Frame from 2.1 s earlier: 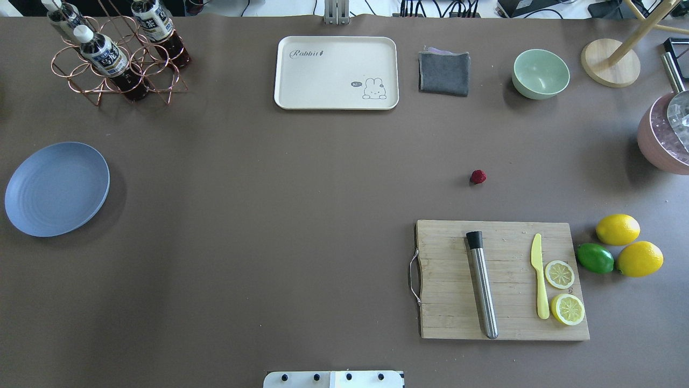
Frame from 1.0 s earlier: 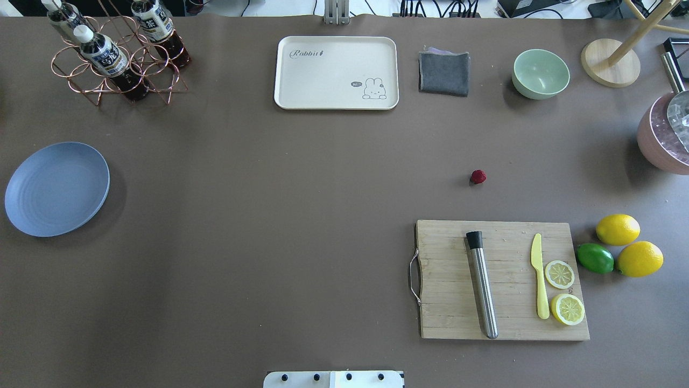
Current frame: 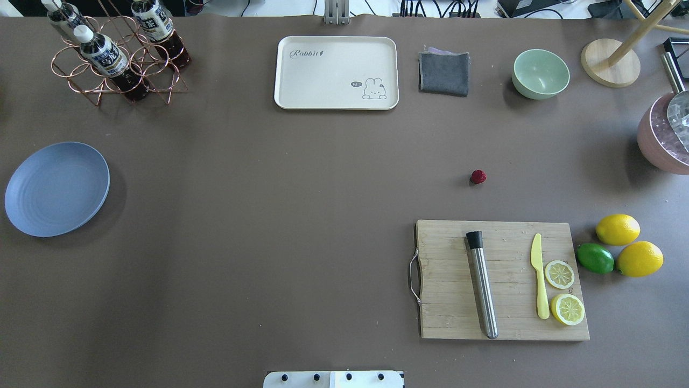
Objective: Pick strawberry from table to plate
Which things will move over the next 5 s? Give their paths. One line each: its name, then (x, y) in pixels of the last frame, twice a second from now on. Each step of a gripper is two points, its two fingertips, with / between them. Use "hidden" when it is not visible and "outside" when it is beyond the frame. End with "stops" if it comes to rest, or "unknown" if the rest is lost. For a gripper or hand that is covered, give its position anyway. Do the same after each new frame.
robot's left gripper: outside outside outside outside outside outside outside outside outside/(15, 170) (1, 172)/(32, 180) (11, 186)/(23, 190)
robot's right gripper: outside outside outside outside outside outside outside (685, 128)/outside (640, 130)/(681, 136) (626, 128)/(667, 134) (623, 125)/(664, 132)

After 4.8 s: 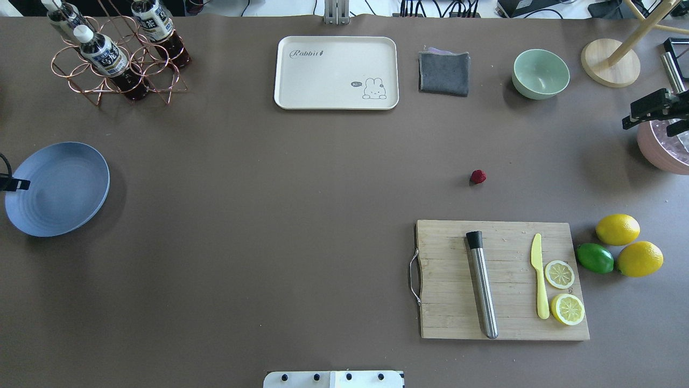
blue plate: (57, 189) (58, 192) (73, 159) (140, 152) (208, 155) (260, 170) (293, 190) (326, 211) (345, 223) stops
robot's left gripper: (4, 180)/(27, 187) (21, 186)/(23, 187) (27, 151)/(28, 151) (74, 132)/(76, 132) (165, 161)/(167, 160) (228, 169)/(230, 169) (288, 206)/(290, 206) (299, 222)/(301, 222) (290, 222)/(300, 220) (260, 221)/(296, 218) (257, 217)/(294, 215)
robot's right gripper: (624, 126)/(665, 132) (623, 125)/(664, 132) (618, 127)/(659, 133) (593, 132)/(634, 136) (544, 135)/(585, 140) (503, 149)/(543, 153) (483, 162)/(523, 166) (473, 170)/(512, 174) (469, 175)/(507, 179) (464, 175)/(502, 178) (462, 179)/(499, 181)

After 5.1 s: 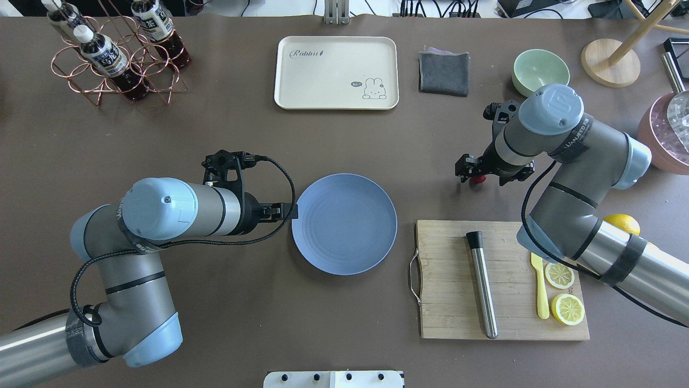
red strawberry: (478, 177) hidden hidden (422, 178) hidden hidden hidden hidden hidden (342, 222) (342, 222)
robot's left gripper: (256, 217)/(294, 215) (241, 214)/(279, 214) (226, 196)/(264, 197) (140, 157)/(175, 173) (47, 145)/(83, 164) outside/(21, 159) outside outside outside outside outside
robot's right gripper: (462, 179)/(498, 182) (465, 180)/(479, 182) (459, 168)/(472, 170) (428, 173)/(442, 176) (379, 200)/(394, 202) (351, 217)/(365, 218) (342, 223)/(355, 223) (335, 227)/(350, 228) (324, 215)/(363, 218) (376, 173)/(419, 177) (531, 140)/(571, 135)

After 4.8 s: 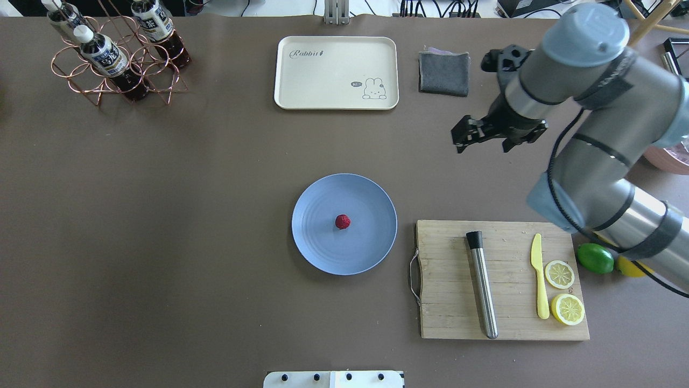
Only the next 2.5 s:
robot's right gripper: (461, 150)/(503, 148) (618, 143)/(656, 134) outside outside outside outside

